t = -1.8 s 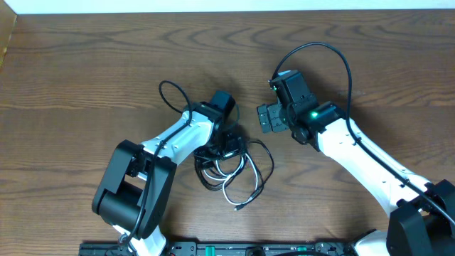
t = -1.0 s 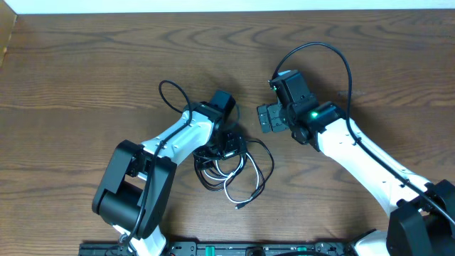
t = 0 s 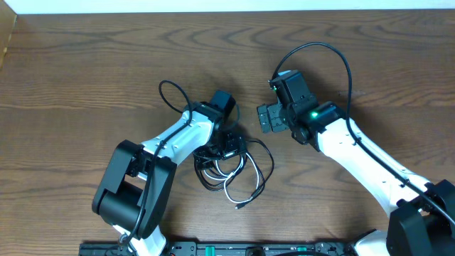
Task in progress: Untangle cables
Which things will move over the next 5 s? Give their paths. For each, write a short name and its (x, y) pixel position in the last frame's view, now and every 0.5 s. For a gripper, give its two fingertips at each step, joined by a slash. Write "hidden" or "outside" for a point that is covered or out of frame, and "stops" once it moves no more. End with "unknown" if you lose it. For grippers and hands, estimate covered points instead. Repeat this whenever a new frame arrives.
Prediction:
robot's right gripper: (262, 114)/(295, 105) (262, 114)/(295, 105) (262, 114)/(295, 105) (262, 114)/(295, 105) (262, 114)/(295, 105) (262, 114)/(295, 105) (267, 110)/(284, 106) (280, 113)/(280, 113) (295, 110)/(297, 110) (294, 111)/(294, 111) (287, 111)/(289, 111)

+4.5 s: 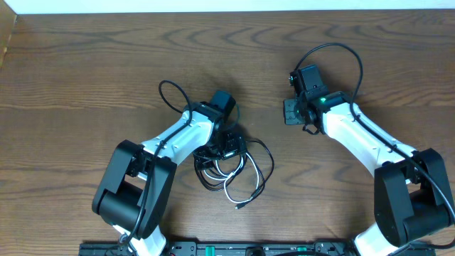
robot's right gripper: (294, 111)/(294, 111) (287, 111)/(289, 111) (277, 113)/(298, 112) (272, 113)/(303, 111) stops

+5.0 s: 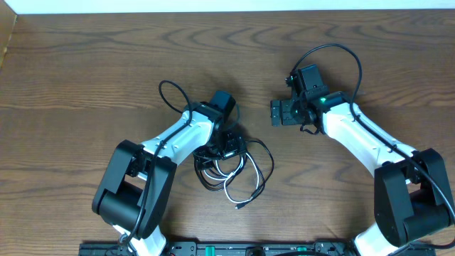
robot's left gripper: (212, 166)/(241, 155) (212, 166)/(241, 155) (212, 166)/(241, 155) (212, 166)/(241, 155) (212, 166)/(241, 155) (212, 166)/(241, 155) (212, 166)/(241, 155) (212, 166)/(241, 155) (212, 166)/(241, 155) (212, 166)/(241, 155) (227, 187)/(254, 169)
robot's right gripper: (272, 113)/(303, 111) (272, 113)/(303, 111) (272, 113)/(303, 111) (272, 113)/(303, 111) (272, 113)/(303, 111) (272, 113)/(303, 111) (272, 113)/(303, 111) (273, 115)/(301, 113) (283, 120)/(283, 120) (259, 126)/(271, 125) (250, 134)/(260, 131)

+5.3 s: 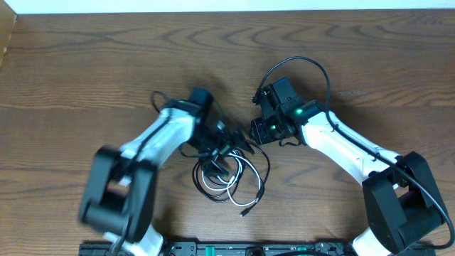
black cable: (230, 176) (230, 176) (230, 176) (229, 172) (227, 165) (220, 167) (212, 173) stops
white cable: (232, 176) (232, 176) (232, 176) (229, 172) (223, 167) (218, 171) (213, 177) (212, 177) (211, 176) (211, 173) (214, 170)
robot's left gripper: (229, 172)/(253, 152) (203, 168)/(214, 163) (200, 177)/(210, 173) (205, 181)/(207, 180) (218, 152)/(219, 152) (208, 147)/(209, 147) (195, 171)/(205, 170) (187, 182)/(199, 179) (188, 176)/(200, 174) stops
robot's right gripper: (250, 134)/(261, 131) (248, 137)/(258, 133) (250, 139)/(257, 137) (251, 143)/(259, 140) (268, 132)/(268, 132) (289, 134)/(293, 132) (248, 148)/(260, 141) (230, 157)/(238, 153) (225, 167)/(232, 163) (224, 162)/(225, 162) (232, 157)/(232, 157)

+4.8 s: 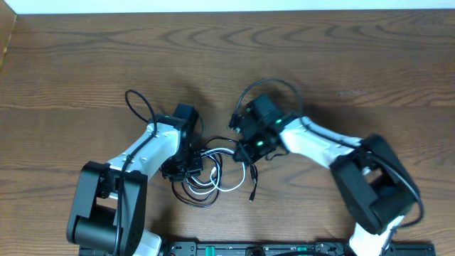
white cable: (213, 171) (215, 168) (217, 173) (216, 176) (214, 175) (214, 175) (212, 175) (209, 179) stops
robot's left gripper: (184, 179)/(194, 177) (191, 170)/(199, 169) (185, 174)/(203, 172) (179, 178)/(199, 174) (172, 178)/(183, 174) (177, 178)/(186, 173) (180, 178)/(185, 175) stops
robot's right gripper: (233, 159)/(233, 159) (230, 161)/(230, 161) (236, 126)/(236, 126) (256, 118)/(258, 113) (224, 156)/(235, 138) (206, 167)/(212, 158) (197, 177)/(201, 170) (193, 178)/(197, 174) (191, 184)/(191, 184) (198, 172)/(198, 172) (200, 173)/(200, 173)

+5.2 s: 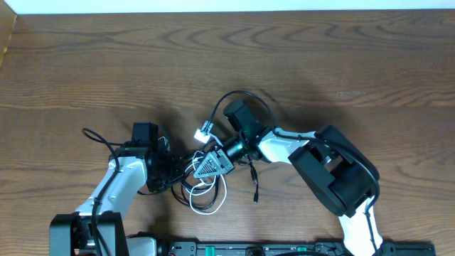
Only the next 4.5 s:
black cable: (206, 178) (206, 178) (206, 179) (208, 181) (209, 183) (206, 170) (205, 180) (208, 176) (209, 175) (213, 173)
white cable: (205, 182) (204, 182) (204, 182) (205, 185) (207, 188) (206, 172) (207, 165) (229, 150) (258, 124) (291, 104)
robot's left gripper: (179, 178)/(183, 176) (179, 178)/(183, 176) (180, 177)/(181, 176) (183, 177)/(184, 177) (187, 177)/(188, 176) (191, 166)/(192, 166) (168, 181)/(173, 179) (161, 188)/(171, 182) (161, 188)/(172, 181) (176, 157)/(177, 156)
robot's right gripper: (195, 175)/(195, 175) (194, 175)/(195, 174) (190, 179)/(192, 176) (185, 188)/(188, 185) (184, 187)/(184, 187) (198, 156)/(198, 156) (228, 141)/(228, 141) (251, 108)/(251, 108) (328, 69)/(328, 69) (379, 37)/(379, 37)

